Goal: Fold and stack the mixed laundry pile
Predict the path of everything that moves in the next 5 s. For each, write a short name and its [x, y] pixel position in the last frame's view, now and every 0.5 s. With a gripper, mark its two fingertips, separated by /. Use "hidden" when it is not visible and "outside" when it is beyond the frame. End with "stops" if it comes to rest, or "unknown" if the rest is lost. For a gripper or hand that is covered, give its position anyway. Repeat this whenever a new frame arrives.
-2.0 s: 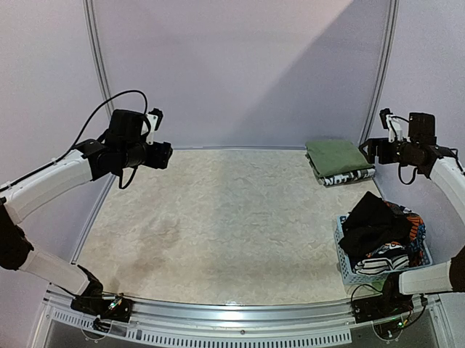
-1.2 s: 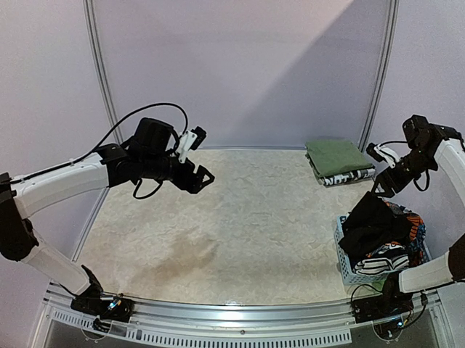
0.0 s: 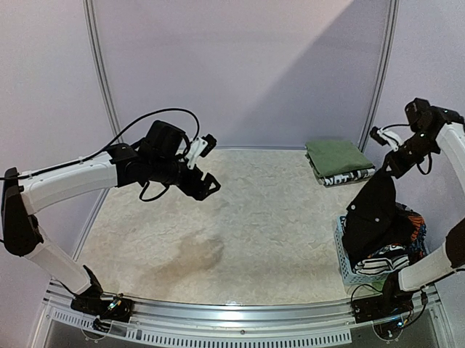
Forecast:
black button-up shirt: [373, 220] [361, 163] [285, 160] [232, 232] [228, 236] [228, 236] [229, 231] [224, 197] [202, 175] [217, 193] [232, 211]
robot's left gripper: [200, 174]/[220, 188] [201, 173]/[220, 188] [158, 151]/[183, 161] [148, 162]/[172, 171] [161, 215]/[181, 224] [150, 240]/[172, 245] [163, 242]/[176, 244] [161, 158]/[161, 158] [128, 123]/[128, 123] [168, 113]/[169, 113] [234, 135]/[248, 138]
robot's right gripper: [382, 174]/[382, 173] [369, 96]/[369, 96] [297, 85]/[297, 85] [288, 139]/[299, 136] [288, 245]/[286, 231] [277, 269]/[271, 254] [278, 261]/[278, 261] [290, 149]/[290, 149] [307, 104]/[307, 104] [284, 199]/[284, 199] [299, 214]/[297, 201]

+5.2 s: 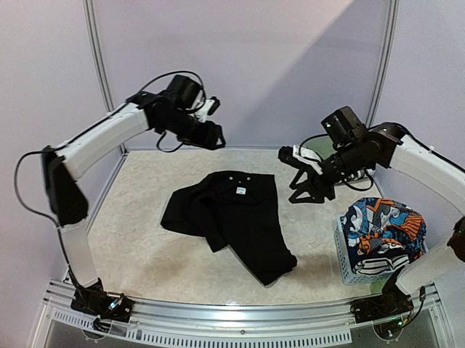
black button-up shirt: [238, 217] [238, 217] [238, 217] [237, 212] [235, 189] [233, 167] [257, 187] [271, 200] [272, 202] stops
robot's left gripper: [207, 142]/[224, 145] [152, 206]/[169, 205] [149, 211]/[166, 208] [145, 210]/[161, 206] [143, 214]/[159, 211] [166, 214]/[182, 213] [223, 213]/[239, 220] [208, 187]/[224, 193] [224, 199]/[237, 207] [213, 200]/[225, 210] [204, 201]/[209, 215]
robot's right gripper: [291, 201]/[291, 188] [234, 172]/[239, 161] [204, 194]/[210, 181] [203, 191]/[206, 185] [202, 140]/[202, 139] [261, 59]/[262, 58] [294, 125]/[294, 124] [334, 147]/[334, 146] [329, 154]/[329, 153] [326, 152]/[326, 152] [324, 154]/[325, 154]

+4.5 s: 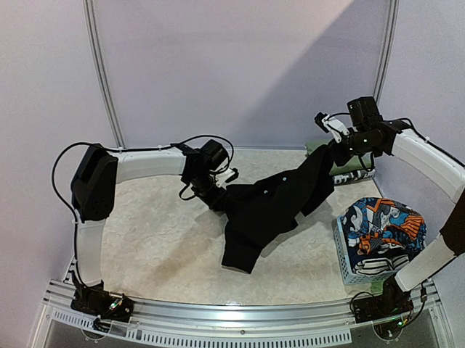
black button-up shirt: [272, 204] [272, 204] [272, 204] [264, 196] [239, 172] [215, 163] [221, 164] [228, 142] [215, 96] [249, 166] [229, 203]
robot's left gripper: [213, 200]/[225, 210] [204, 201]/[209, 215] [214, 203]/[216, 212] [199, 176]/[199, 177] [119, 98]/[119, 98] [77, 111]/[77, 111] [90, 96]/[91, 96] [78, 49]/[78, 49] [32, 30]/[33, 30] [112, 61]/[112, 61] [147, 149]/[147, 149]
robot's right gripper: [326, 152]/[326, 152] [324, 154]/[325, 154] [324, 154]/[325, 153] [325, 135]/[326, 135] [340, 71]/[340, 71] [336, 95]/[337, 94] [336, 64]/[336, 64] [327, 38]/[327, 37] outside [319, 22]/[319, 21] [285, 133]/[286, 132]

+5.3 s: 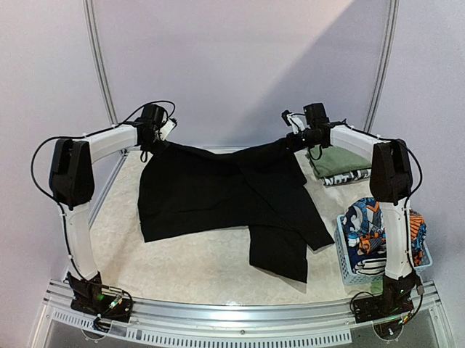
black button-up shirt: [232, 201] [232, 200] [232, 202] [232, 202] [232, 202] [234, 202] [233, 208] [226, 218] [227, 211] [223, 214] [222, 215]
robot's left gripper: [157, 146]/[157, 146] [151, 131]/[163, 140] [141, 176]/[157, 182] [133, 230]/[153, 231] [145, 236]/[159, 234] [151, 231]/[151, 231] [124, 218]/[124, 218] [128, 235]/[128, 235] [125, 234]/[125, 234] [110, 203]/[125, 202] [143, 189]/[159, 189]
robot's right gripper: [285, 143]/[285, 143] [287, 135]/[301, 133] [308, 184]/[319, 177] [306, 217]/[318, 206] [304, 234]/[315, 219] [310, 232]/[310, 232] [306, 209]/[306, 208] [306, 221]/[306, 221] [283, 83]/[297, 77] [285, 161]/[297, 149] [289, 203]/[299, 190]

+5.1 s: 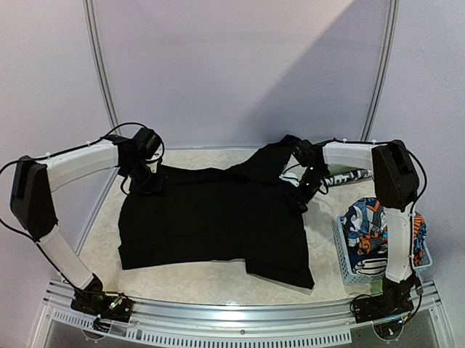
black button-up shirt: [222, 215] [227, 220] [230, 228] [230, 228] [230, 228] [230, 228] [230, 228] [230, 228] [227, 218] [224, 209] [222, 203]
robot's left gripper: [151, 196]/[167, 196] [154, 223]/[168, 223] [149, 180]/[168, 179] [157, 160]/[174, 160] [154, 166]/[167, 163] [161, 166]/[171, 163] [161, 170]/[168, 167] [167, 168]/[169, 167] [162, 153]/[163, 153] [151, 125]/[151, 125] [149, 143]/[157, 141]
robot's right gripper: [291, 212]/[302, 199] [304, 221]/[308, 215] [301, 205]/[311, 192] [290, 196]/[300, 185] [290, 182]/[293, 179] [286, 160]/[287, 159] [286, 162]/[287, 161] [285, 162]/[287, 161] [288, 148]/[288, 148] [288, 145]/[288, 145] [275, 144]/[289, 132]

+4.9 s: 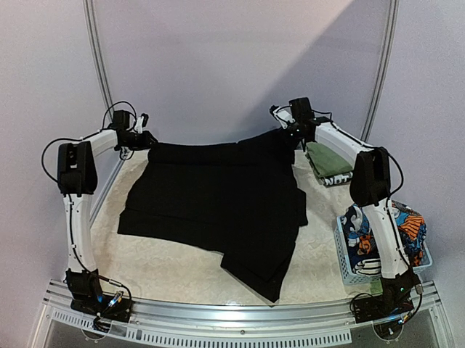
black button-up shirt: [222, 202] [222, 207] [222, 207] [222, 207] [222, 208] [224, 210] [227, 218] [232, 223] stops
robot's left gripper: [154, 143]/[157, 142] [151, 135]/[165, 137] [134, 193]/[146, 196] [133, 219]/[146, 225] [135, 228]/[149, 235] [153, 232]/[164, 243] [169, 244]/[173, 251] [172, 262]/[174, 271] [152, 212]/[163, 230] [140, 218]/[155, 232] [139, 225]/[156, 229]
robot's right gripper: [280, 135]/[286, 131] [282, 156]/[299, 141] [276, 222]/[279, 207] [272, 275]/[267, 257] [278, 286]/[273, 270] [277, 280]/[274, 273] [290, 284]/[289, 281] [307, 288]/[303, 281] [311, 267]/[306, 251] [317, 281]/[312, 266] [318, 279]/[312, 261]

